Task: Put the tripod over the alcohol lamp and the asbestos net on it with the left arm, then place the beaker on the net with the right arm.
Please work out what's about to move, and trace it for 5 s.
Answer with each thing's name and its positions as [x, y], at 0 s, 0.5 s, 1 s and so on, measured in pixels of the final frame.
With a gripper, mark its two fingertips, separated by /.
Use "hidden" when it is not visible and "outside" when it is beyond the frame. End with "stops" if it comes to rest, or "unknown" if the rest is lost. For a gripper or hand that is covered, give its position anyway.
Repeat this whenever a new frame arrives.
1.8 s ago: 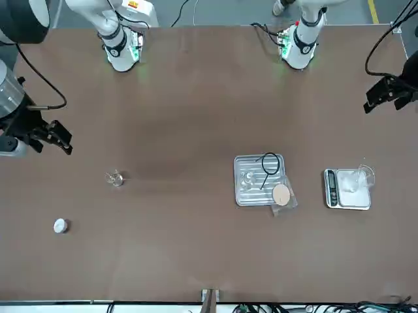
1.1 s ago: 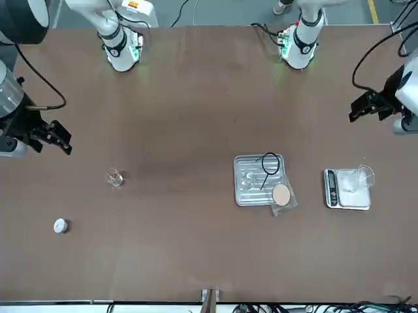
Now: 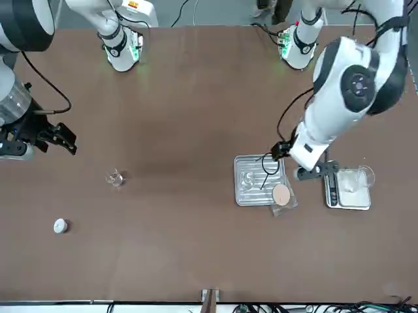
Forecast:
left gripper: [74, 154]/[46, 152] [75, 154]/[47, 152] [76, 153]/[48, 151] [76, 152]/[47, 150] [74, 151]/[45, 148] [72, 151]/[44, 148] [74, 151]/[45, 148] [74, 151]/[46, 148] [71, 151]/[42, 148] [67, 149]/[38, 145] [64, 147]/[35, 144]
right gripper: [274, 158]/[287, 156] [253, 169]/[267, 169] [244, 171]/[257, 173] [240, 172]/[255, 176] [240, 173]/[255, 178] [240, 175]/[255, 180] [240, 175]/[255, 181] [240, 176]/[255, 181] stops

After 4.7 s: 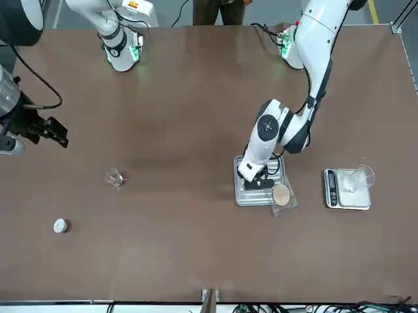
glass alcohol lamp: [248, 180] [248, 180] [248, 180] [247, 180] [239, 175] [222, 163] [206, 151] [196, 145] stops
left gripper: [66, 147]/[37, 144] [63, 147]/[34, 144] [61, 147]/[32, 144] [59, 147]/[30, 144] [58, 148]/[28, 144] stops
right gripper: [242, 178]/[253, 182] [243, 178]/[253, 182] [243, 178]/[252, 182] [242, 178]/[251, 182] [234, 173]/[244, 176] [218, 161]/[227, 164] [201, 149]/[210, 152] [192, 143]/[201, 146] [192, 144]/[201, 148] [188, 145]/[203, 149] [200, 153]/[217, 157]

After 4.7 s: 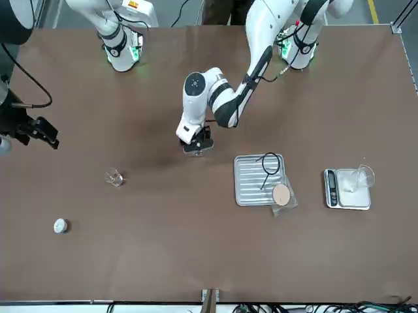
right gripper: [185, 145]/[204, 149] [209, 159]/[226, 162] [233, 173]/[249, 175] [261, 163]/[273, 163] [267, 158]/[276, 158] [269, 157]/[276, 158] [270, 156]/[276, 157] [271, 155]/[275, 157] [270, 156]/[273, 158] stops

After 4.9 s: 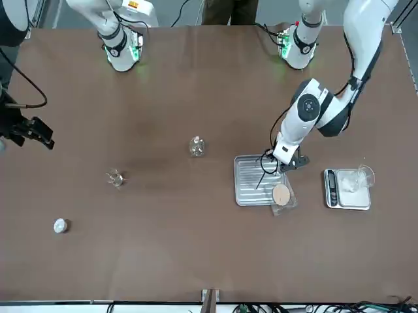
black wire tripod: [268, 168] [267, 167] [263, 164] [243, 156] [212, 136] [199, 138] [196, 137] [196, 138] [196, 140] stops
right gripper: [268, 156]/[271, 158] [268, 156]/[271, 158] [265, 155]/[268, 157] [245, 147]/[248, 149] [216, 127]/[219, 129] [202, 129]/[204, 132] [199, 127]/[202, 130] [199, 130]/[202, 132] [200, 133]/[202, 136] stops

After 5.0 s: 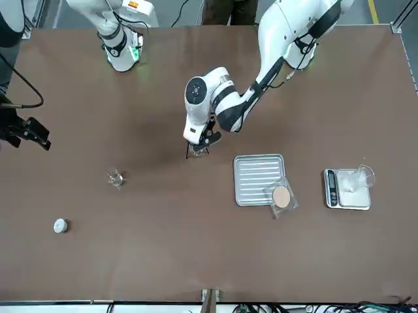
left gripper: [48, 149]/[18, 147] [48, 149]/[18, 147] [50, 149]/[20, 147] [61, 149]/[32, 154] [66, 154]/[38, 170] [66, 171]/[41, 199] [71, 183]/[54, 214] [83, 173]/[70, 200] [92, 159]/[81, 185] [95, 154]/[86, 181] [96, 153]/[88, 179]
right gripper: [200, 135]/[202, 138] [198, 134]/[204, 138] [195, 132]/[204, 136] [213, 147]/[224, 151] [240, 164]/[249, 168] [275, 177]/[279, 182] [290, 180]/[292, 185] [294, 182]/[295, 187] [298, 183]/[298, 188] [299, 183]/[299, 187] [298, 187]/[299, 193]

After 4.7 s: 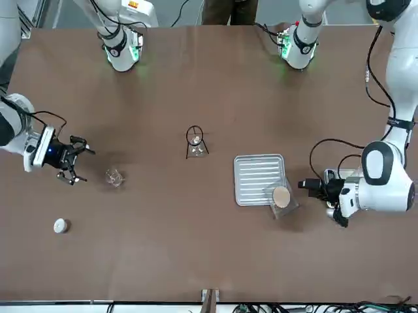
asbestos net with beige disc: [281, 197] [281, 197] [281, 197] [281, 197] [281, 196] [280, 196] [279, 195] [276, 193] [274, 191] [271, 187] [265, 181]
left gripper: [95, 153]/[87, 180] [96, 153]/[88, 179] [98, 152]/[90, 177] [100, 154]/[92, 179] [103, 158]/[95, 182] [106, 162]/[97, 186] [108, 165]/[99, 189] [109, 167]/[101, 191] stops
right gripper: [298, 183]/[298, 187] [297, 189]/[299, 197] [295, 196]/[300, 206] [294, 198]/[299, 209] [292, 197]/[297, 208] [290, 197]/[294, 206] [289, 197]/[292, 204] [288, 197]/[290, 202] [288, 197]/[289, 200] [285, 194]/[286, 196] [280, 187]/[281, 190]

